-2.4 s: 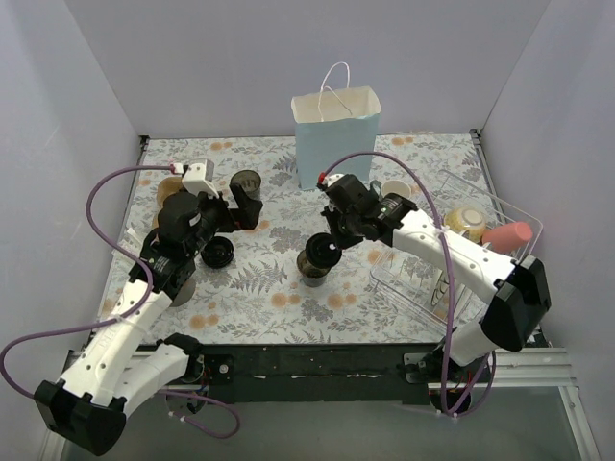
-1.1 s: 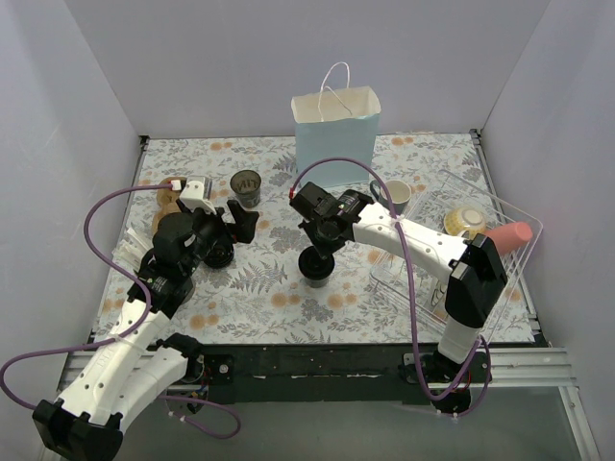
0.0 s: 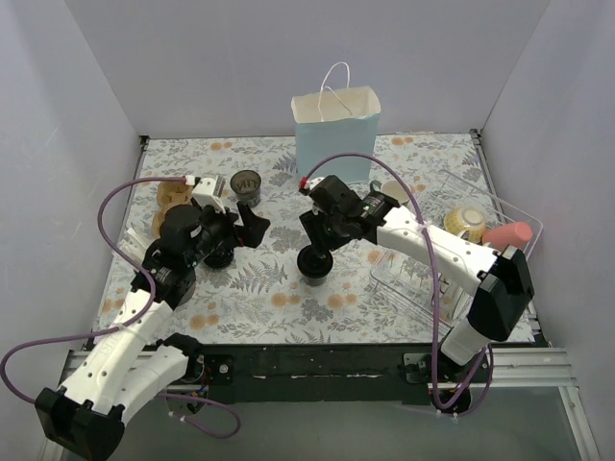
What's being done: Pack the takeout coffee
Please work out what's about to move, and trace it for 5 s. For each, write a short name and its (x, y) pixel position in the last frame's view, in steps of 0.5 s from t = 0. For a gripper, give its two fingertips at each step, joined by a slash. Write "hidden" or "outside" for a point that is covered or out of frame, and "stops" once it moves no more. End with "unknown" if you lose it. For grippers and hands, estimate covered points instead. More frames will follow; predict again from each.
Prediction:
robot's left gripper: (239, 215)/(270, 221) (267, 247)/(288, 247) (276, 262)/(293, 259) (284, 259)/(299, 255) (293, 266)/(309, 262) (298, 260)/(311, 258) (300, 255)/(312, 253) stops
robot's right gripper: (315, 250)/(331, 241) (316, 252)/(332, 242) (317, 257)/(325, 253) (316, 256)/(323, 252) (317, 255)/(323, 252) (318, 254)/(326, 250) (323, 243)/(333, 239) (326, 242)/(334, 240) (327, 243)/(334, 241) (333, 239)/(340, 237) (331, 245)/(337, 243)

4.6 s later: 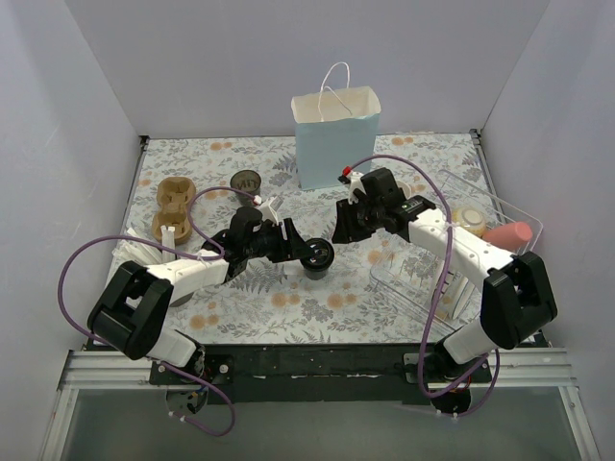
robot's left gripper: (301, 254)/(313, 252) (301, 254)/(313, 252) (302, 254)/(312, 252) (301, 254)/(311, 251) (301, 254)/(312, 252) (295, 250)/(309, 246) (279, 243)/(292, 238) (284, 241)/(293, 239) (287, 250)/(296, 248) stops
robot's right gripper: (333, 239)/(340, 237) (331, 246)/(336, 245) (332, 245)/(338, 244) (326, 244)/(339, 241) (319, 251)/(332, 249) (317, 248)/(325, 246) stops

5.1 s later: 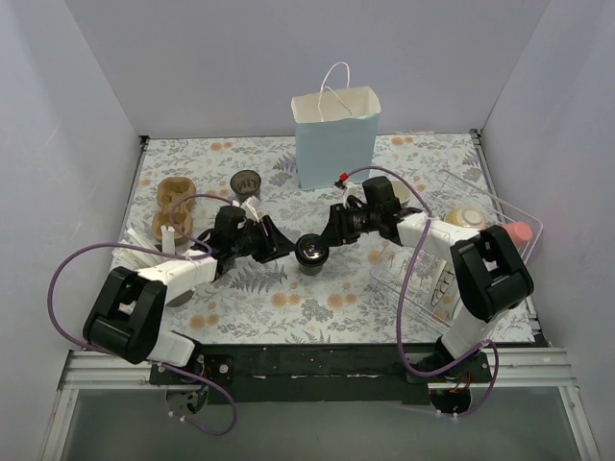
robot's left gripper: (288, 255)/(296, 250) (281, 251)/(292, 245) (282, 243)/(293, 238) (287, 249)/(295, 246) (291, 251)/(295, 250) (282, 249)/(293, 244) (281, 248)/(290, 243) (287, 256)/(294, 252) (292, 253)/(296, 251) (295, 253)/(297, 252) (285, 256)/(295, 250)

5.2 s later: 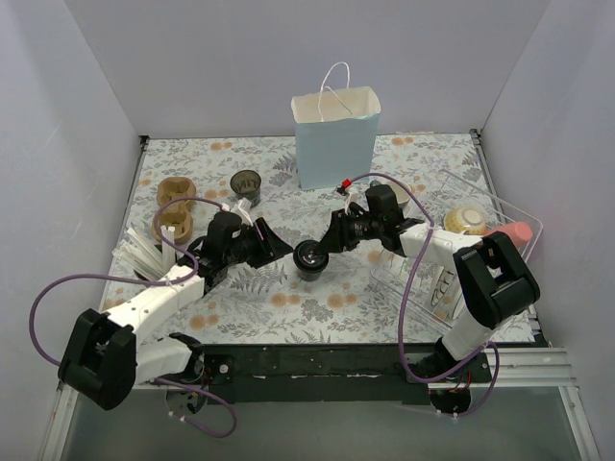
robot's left gripper: (283, 255)/(293, 249) (288, 265)/(295, 261) (292, 260)/(297, 258) (300, 258)/(302, 256) (289, 259)/(299, 253) (286, 243)/(295, 240) (289, 247)/(297, 245) (290, 249)/(296, 248) (284, 246)/(291, 244) (287, 249)/(293, 247) (292, 252)/(295, 251)

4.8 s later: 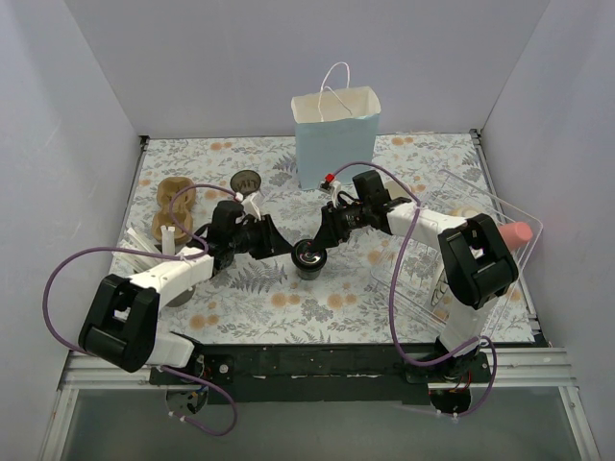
black cup lid: (308, 255) (313, 256) (313, 257) (314, 258) (319, 258) (319, 259) (320, 261) (332, 252) (353, 235) (362, 226) (359, 225)
dark translucent coffee cup: (308, 262) (313, 264) (313, 264) (314, 266) (318, 266) (318, 267) (319, 269) (331, 261) (352, 243) (360, 234) (358, 233)
robot's left gripper: (288, 251)/(294, 249) (296, 256)/(299, 255) (286, 249)/(295, 245) (271, 220)/(290, 215) (263, 221)/(288, 222) (261, 225)/(286, 230) (259, 222)/(284, 227) (253, 220)/(280, 225) (250, 219)/(278, 224) (250, 219)/(277, 223) (263, 149)/(289, 143)
robot's right gripper: (312, 250)/(315, 247) (316, 252)/(319, 249) (315, 250)/(319, 247) (317, 252)/(324, 248) (321, 251)/(331, 246) (327, 249)/(336, 245) (325, 251)/(332, 246) (331, 245)/(331, 245) (366, 226)/(366, 226) (374, 217)/(376, 217) (368, 203)/(384, 199)

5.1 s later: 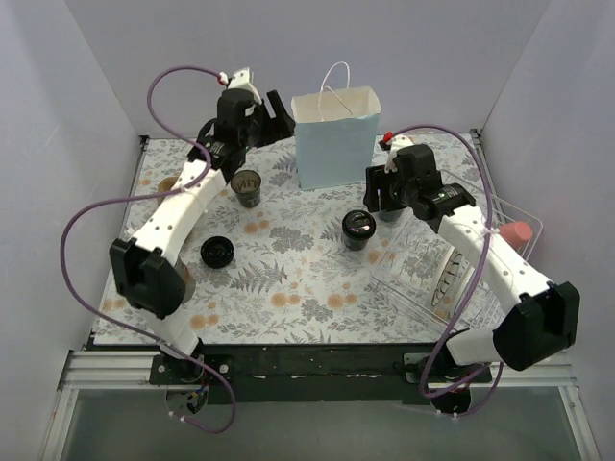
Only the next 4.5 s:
light blue paper bag: (335, 137) (336, 139) (335, 140) (334, 140) (334, 140) (332, 141) (326, 144) (312, 147) (311, 195) (311, 250)
robot's left gripper: (268, 130)/(294, 122) (287, 126)/(303, 120) (293, 112)/(295, 111) (273, 95)/(287, 90) (283, 120)/(298, 114) (293, 116)/(295, 115) (297, 110)/(299, 109) (278, 103)/(280, 102) (272, 180)/(274, 179) (276, 208)/(284, 205)
robot's right gripper: (365, 200)/(387, 195) (359, 201)/(383, 193) (362, 204)/(386, 195) (368, 191)/(394, 183) (370, 194)/(395, 185) (372, 195)/(398, 186) (377, 161)/(406, 155) (388, 168)/(417, 162) (393, 186)/(422, 178) (394, 193)/(423, 184)

